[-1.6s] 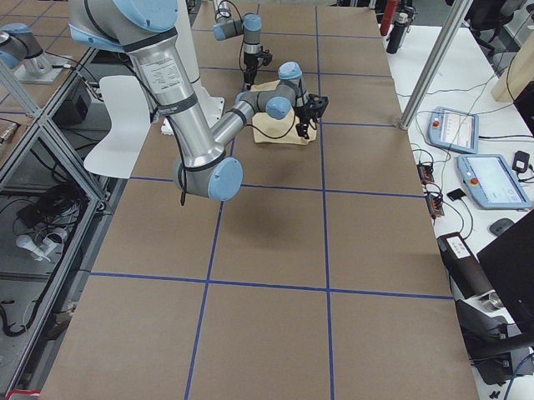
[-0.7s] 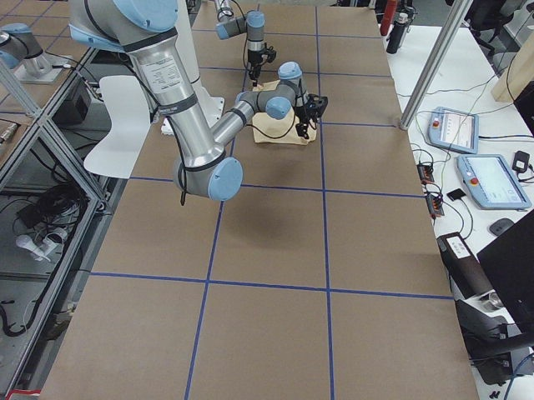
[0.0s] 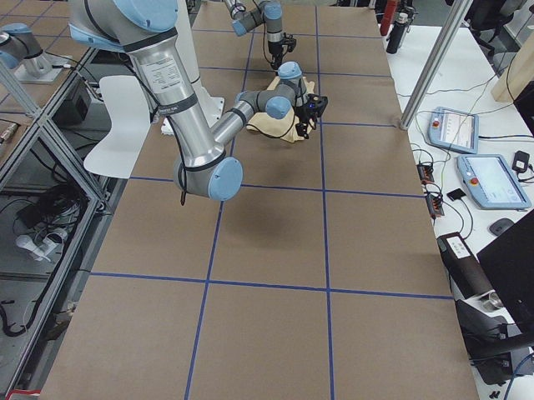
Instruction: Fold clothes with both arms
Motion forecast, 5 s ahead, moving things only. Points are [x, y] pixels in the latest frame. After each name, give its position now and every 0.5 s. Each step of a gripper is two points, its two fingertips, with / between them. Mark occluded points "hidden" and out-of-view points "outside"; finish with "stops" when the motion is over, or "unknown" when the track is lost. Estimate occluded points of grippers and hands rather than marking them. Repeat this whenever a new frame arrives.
pale yellow garment: [284, 109] [295, 105] [307, 101] [319, 97] [318, 97] [318, 97] [317, 98] [316, 100] [315, 101] [311, 105] [304, 111]
robot's left gripper: [285, 75]/[285, 75] [333, 77]/[333, 77] [351, 80]/[350, 81] [343, 70]/[336, 78] [337, 68]/[330, 76] stops
robot's right gripper: [315, 123]/[307, 138] [315, 122]/[307, 137] [315, 121]/[307, 136] [320, 111]/[311, 125] [315, 105]/[308, 116] [306, 110]/[301, 117] [304, 113]/[300, 119] [302, 114]/[299, 119] [300, 118]/[299, 118] [288, 128]/[287, 128] [284, 125]/[281, 130]

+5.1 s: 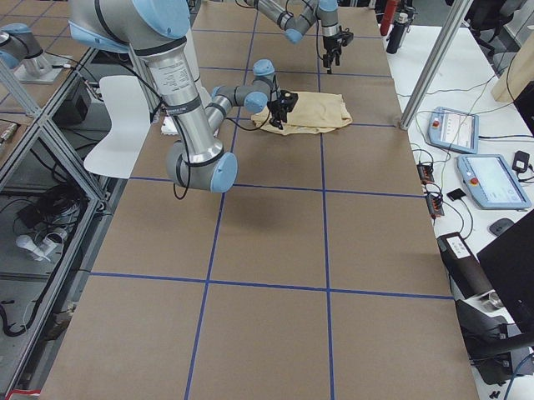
robot's right gripper: [287, 119]/[283, 127] [295, 110]/[289, 121] [291, 117]/[288, 127] [289, 119]/[287, 128] [288, 118]/[286, 127] [287, 119]/[285, 128] [285, 120]/[284, 129] [283, 122]/[283, 130] [280, 129]/[280, 137] [280, 136]/[281, 145] [286, 127]/[284, 139]

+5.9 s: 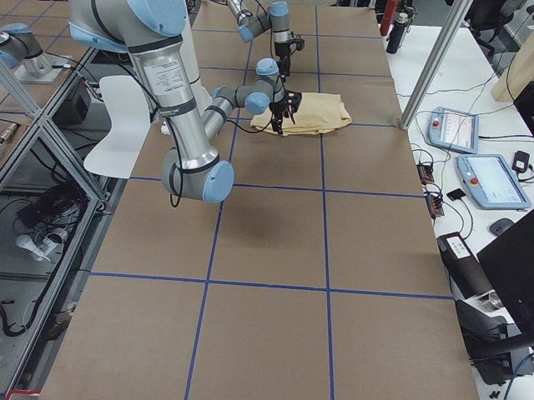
robot's left gripper: [274, 86]/[271, 92] [268, 91]/[266, 97] [267, 92]/[265, 97] [266, 92]/[264, 97] [266, 93]/[264, 97] [266, 93]/[264, 97] [266, 93]/[264, 97] [264, 93]/[262, 97] stops

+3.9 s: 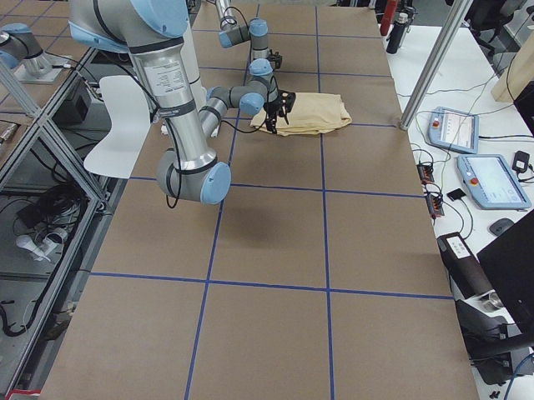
robot's right gripper: [281, 118]/[275, 133] [281, 118]/[275, 133] [281, 119]/[275, 133] [277, 119]/[270, 134] [273, 124]/[265, 134] [273, 125]/[266, 132] [271, 126]/[265, 132] [269, 127]/[264, 132] [268, 127]/[263, 132] [268, 128]/[263, 132] [266, 129]/[266, 129]

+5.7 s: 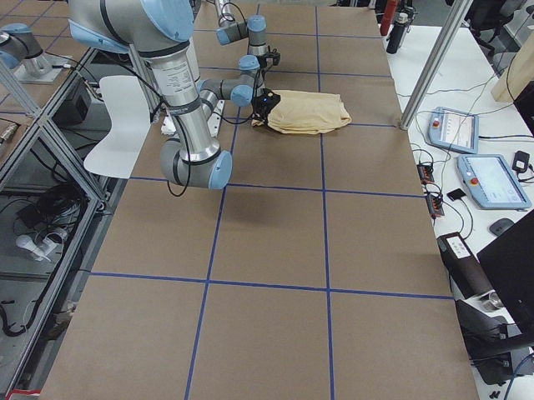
pale yellow garment: [303, 111] [288, 109] [281, 109] [286, 112] [291, 112] [294, 113] [296, 114] stops
robot's left gripper: [260, 93]/[260, 93] [250, 83]/[250, 83] [244, 75]/[244, 75] [271, 83]/[271, 84] [292, 80]/[292, 80] [303, 87]/[303, 87] [313, 78]/[311, 82] [318, 62]/[312, 70] stops
robot's right gripper: [266, 122]/[266, 123] [254, 111]/[254, 111] [252, 108]/[251, 108] [279, 115]/[278, 115] [298, 112]/[298, 112] [310, 120]/[310, 120] [318, 116]/[313, 122] [306, 100]/[297, 112] [291, 103]/[284, 115] [296, 107]/[291, 118] [309, 111]/[305, 123]

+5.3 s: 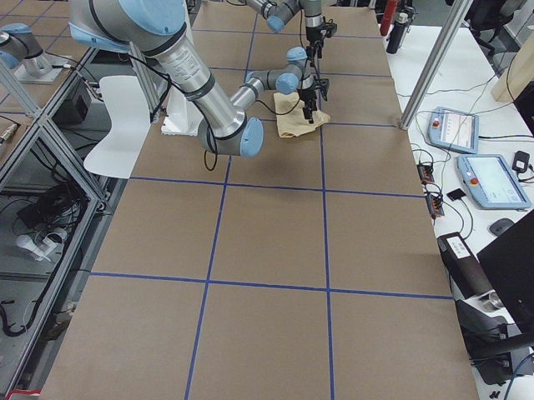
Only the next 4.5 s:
robot's left gripper: [318, 61]/[311, 69] [317, 61]/[310, 68] [313, 57]/[306, 64] [306, 46]/[298, 53] [308, 33]/[299, 40] [308, 10]/[299, 17] outside outside outside outside
robot's right gripper: [322, 113]/[319, 125] [337, 110]/[335, 123] [332, 115]/[329, 128] [321, 143]/[322, 160] [297, 204]/[303, 227] [261, 244]/[265, 272] [260, 247]/[262, 276] stops

